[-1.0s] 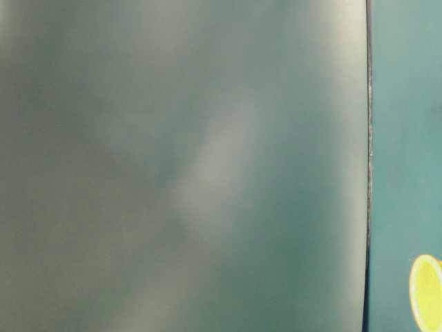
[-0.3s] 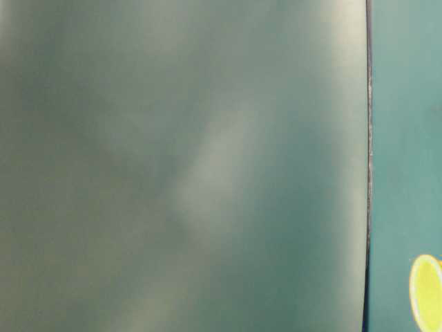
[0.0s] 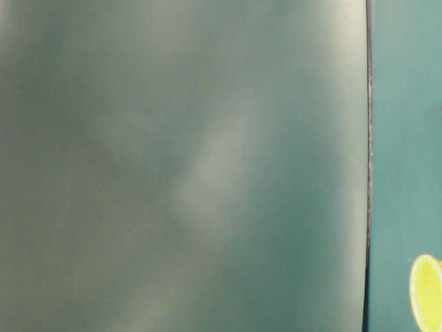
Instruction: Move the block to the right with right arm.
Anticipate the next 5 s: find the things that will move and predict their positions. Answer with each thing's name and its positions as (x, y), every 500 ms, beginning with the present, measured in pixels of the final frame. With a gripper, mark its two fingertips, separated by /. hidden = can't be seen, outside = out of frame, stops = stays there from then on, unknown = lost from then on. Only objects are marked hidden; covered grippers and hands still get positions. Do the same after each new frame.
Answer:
black robot gripper: outside (272, 75)/(280, 64) (353, 80)/(371, 71) (430, 65)/(440, 64) (441, 57)/(441, 46) (441, 61)/(441, 54) (415, 63)/(424, 58) (373, 55)/(396, 48) outside outside outside

